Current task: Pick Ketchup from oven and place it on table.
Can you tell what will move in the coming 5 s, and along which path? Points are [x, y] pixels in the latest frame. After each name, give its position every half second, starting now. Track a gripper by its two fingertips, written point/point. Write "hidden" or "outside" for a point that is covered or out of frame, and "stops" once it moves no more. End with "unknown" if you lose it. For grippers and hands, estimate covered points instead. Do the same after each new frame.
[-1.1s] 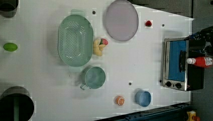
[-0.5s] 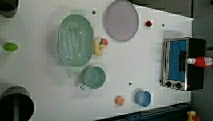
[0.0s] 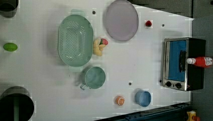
red ketchup bottle: [202, 62] [202, 62] [202, 62] [202, 61] [201, 61] [210, 53] [184, 48] [153, 55] [144, 60] [135, 63] [135, 63]
black robot gripper: outside outside outside [209, 57]/[208, 71] [204, 56]/[206, 67] outside outside [155, 45]/[161, 55] [146, 52]/[152, 61] [140, 52]/[144, 62] [152, 44]/[159, 56]

